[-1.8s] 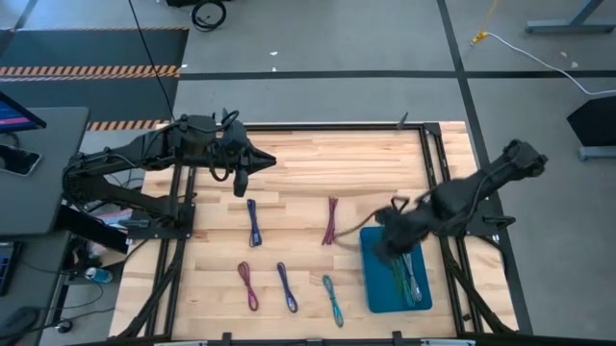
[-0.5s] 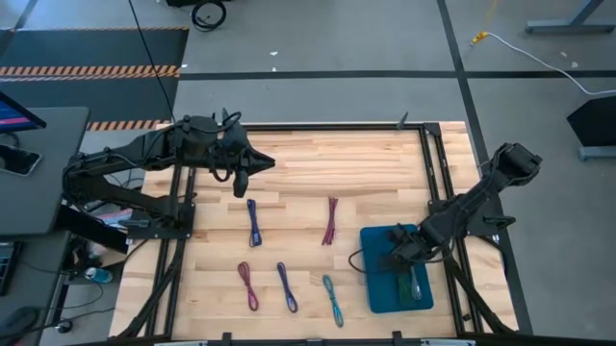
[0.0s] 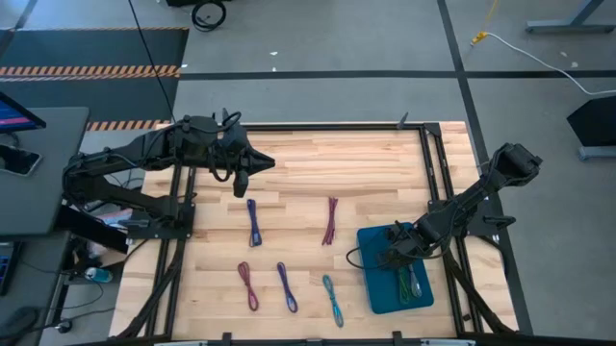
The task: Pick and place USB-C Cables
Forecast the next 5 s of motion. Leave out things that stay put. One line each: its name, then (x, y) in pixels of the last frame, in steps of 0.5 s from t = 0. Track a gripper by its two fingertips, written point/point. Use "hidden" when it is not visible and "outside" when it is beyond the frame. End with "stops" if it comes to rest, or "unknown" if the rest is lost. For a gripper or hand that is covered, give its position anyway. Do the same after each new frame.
dark blue cable: (254, 223) (254, 223) (254, 223) (254, 223) (254, 223) (254, 223) (254, 223) (258, 223) (264, 218) (271, 191) (278, 163)
robot's left gripper: (274, 161)/(275, 164) (274, 161)/(275, 164) (273, 159)/(274, 160) (281, 192)/(283, 193) (244, 210)/(246, 212) (246, 222)/(249, 224) (247, 223)/(260, 226) (244, 230)/(257, 231) (253, 228)/(264, 229) (265, 220)/(266, 220) (279, 166)/(280, 167)
robot's right gripper: (392, 264)/(393, 264) (376, 259)/(383, 257) (339, 218)/(342, 215) (359, 184)/(356, 176) (360, 181)/(358, 174) (360, 182)/(358, 174) (362, 186)/(359, 178) (369, 185)/(364, 177) (371, 178)/(366, 171) (370, 176)/(366, 168) (353, 161)/(353, 153)

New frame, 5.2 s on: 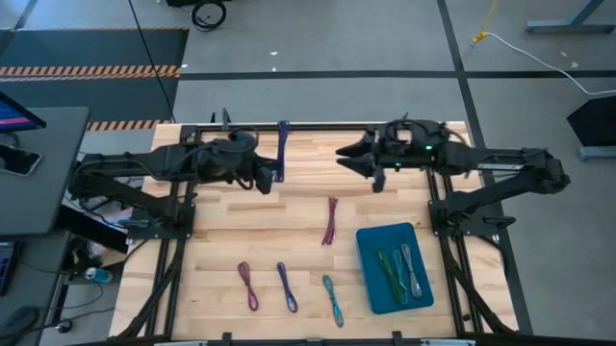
dark blue cable: (281, 152) (283, 161) (280, 160) (283, 161) (287, 157) (322, 158) (364, 195) (381, 253) (385, 284) (381, 277) (381, 277)
robot's left gripper: (279, 162)/(279, 163) (280, 172)/(281, 172) (281, 171)/(282, 172) (282, 172)/(282, 173) (284, 167)/(287, 172) (284, 174)/(286, 179) (279, 155)/(282, 159) (275, 140)/(278, 145) stops
robot's right gripper: (338, 160)/(337, 152) (303, 154)/(301, 147) (282, 155)/(278, 146) (278, 153)/(274, 145) (280, 151)/(280, 150) (310, 140)/(310, 140) (364, 186)/(365, 185) (370, 246)/(371, 246) (385, 273)/(387, 273) (382, 264)/(384, 263) (380, 266)/(383, 265)

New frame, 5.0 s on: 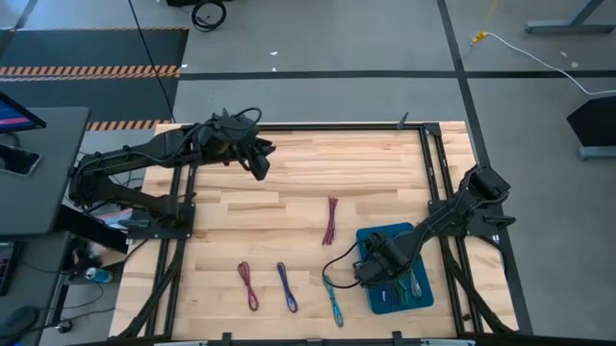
robot's right gripper: (380, 266)/(383, 265) (378, 252)/(382, 251) (373, 267)/(377, 265) (377, 271)/(381, 269) (375, 268)/(383, 265) (365, 266)/(373, 262) (349, 243)/(356, 237) (332, 208)/(342, 205) (333, 214)/(344, 211) (327, 223)/(337, 220) (326, 226)/(333, 224)

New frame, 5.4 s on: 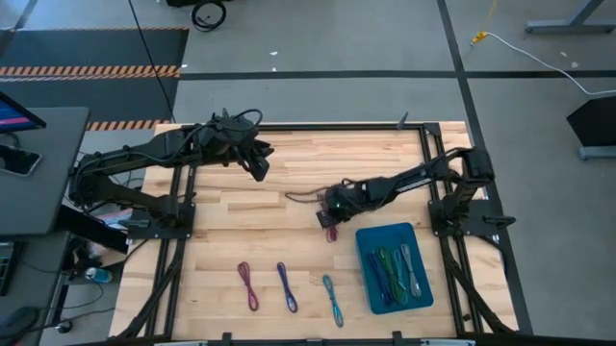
magenta cable: (327, 218) (357, 217) (380, 251) (387, 280) stops
robot's left gripper: (270, 145)/(274, 149) (270, 145)/(274, 149) (270, 145)/(274, 150) (270, 145)/(274, 150) (270, 145)/(274, 149) (270, 145)/(274, 149) (273, 146)/(277, 150) (315, 181)/(317, 185) (341, 212)/(342, 215) (336, 207)/(338, 213) (310, 175)/(313, 179)
robot's right gripper: (328, 219)/(329, 219) (341, 202)/(342, 201) (387, 251)/(388, 251) (388, 296)/(389, 295) (392, 285)/(393, 285) (386, 280)/(390, 279) (367, 267)/(377, 265) (348, 185)/(349, 179) (383, 162)/(381, 153) (379, 192)/(383, 186) (404, 221)/(409, 213)

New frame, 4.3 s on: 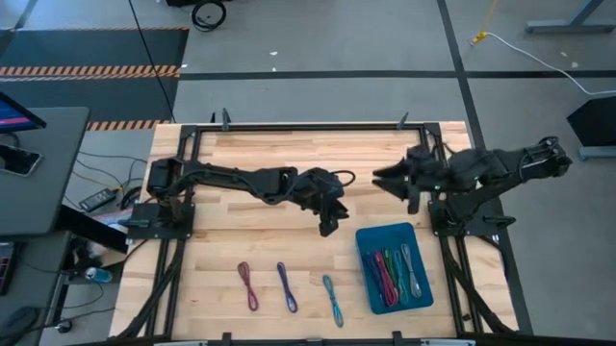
teal plastic bin: (395, 268) (395, 268) (395, 268) (395, 268) (395, 268) (378, 268) (354, 247) (320, 197) (314, 192) (314, 202) (308, 215)
green cable: (391, 275) (391, 275) (391, 275) (391, 275) (391, 275) (375, 277) (346, 258) (313, 209) (304, 202) (304, 214) (300, 226)
dark blue cable: (376, 278) (376, 278) (376, 278) (376, 278) (376, 278) (361, 274) (332, 250) (302, 195) (300, 187) (302, 198) (298, 212)
magenta cable: (386, 279) (386, 279) (386, 279) (386, 279) (386, 279) (369, 276) (338, 254) (306, 200) (302, 193) (303, 203) (299, 217)
turquoise cable: (333, 301) (333, 301) (333, 301) (333, 301) (333, 301) (324, 301) (311, 303) stops
turquoise cable: (400, 277) (400, 277) (400, 277) (400, 277) (400, 277) (383, 280) (353, 262) (315, 215) (305, 209) (304, 220) (300, 233)
silver cable: (411, 271) (411, 271) (411, 271) (411, 271) (411, 271) (392, 279) (363, 265) (320, 219) (308, 214) (304, 226) (300, 239)
robot's left gripper: (347, 212)/(348, 217) (314, 189)/(316, 193) (298, 157)/(302, 161) (280, 151)/(283, 156) (276, 154)/(279, 159) (276, 153)/(279, 158) (276, 153)/(279, 158) (273, 155)/(276, 160) stops
robot's right gripper: (373, 181)/(374, 173) (399, 210)/(404, 204) (388, 223)/(392, 214) (376, 228)/(376, 219) (371, 235)/(372, 226) (373, 234)/(374, 231) (360, 213)/(360, 212) (342, 173)/(342, 173) (344, 177)/(344, 177) (347, 196)/(347, 196) (343, 211)/(343, 211)

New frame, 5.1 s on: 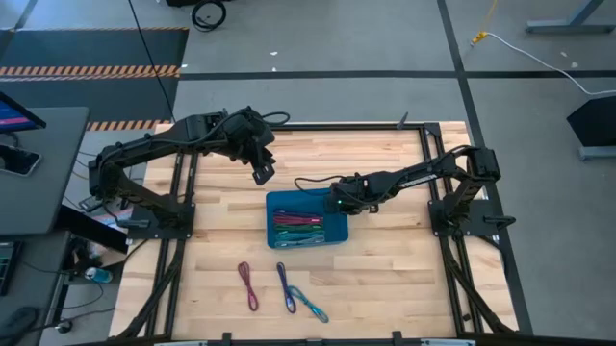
magenta cable: (248, 286) (248, 286) (248, 286) (248, 286) (248, 286) (248, 286) (248, 286) (248, 286) (249, 286) (250, 281) (257, 239)
robot's left gripper: (272, 156)/(275, 161) (272, 156)/(275, 161) (272, 156)/(275, 161) (262, 161)/(265, 166) (241, 204)/(247, 206) (230, 260)/(236, 260) (243, 278)/(253, 277) (241, 286)/(255, 284) (242, 287)/(256, 286) (250, 281)/(251, 281) (250, 232)/(251, 232)
robot's right gripper: (342, 209)/(342, 209) (338, 204)/(342, 204) (335, 194)/(341, 194) (346, 157)/(351, 156) (373, 128)/(375, 123) (382, 120)/(384, 114) stops

